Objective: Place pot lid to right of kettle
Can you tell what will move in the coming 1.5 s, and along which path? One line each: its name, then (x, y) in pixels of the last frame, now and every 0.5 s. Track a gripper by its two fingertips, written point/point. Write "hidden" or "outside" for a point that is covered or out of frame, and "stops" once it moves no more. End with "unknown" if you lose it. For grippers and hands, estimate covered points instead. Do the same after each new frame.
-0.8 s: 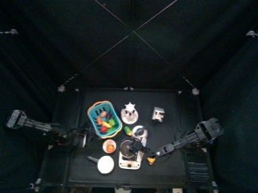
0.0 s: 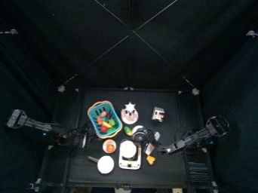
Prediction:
transparent pot lid: (142, 137) (152, 135) (157, 132) (156, 133)
right gripper: (140, 137)/(142, 135) (150, 135)/(152, 133) (154, 133)/(156, 131) (154, 133)/(156, 131)

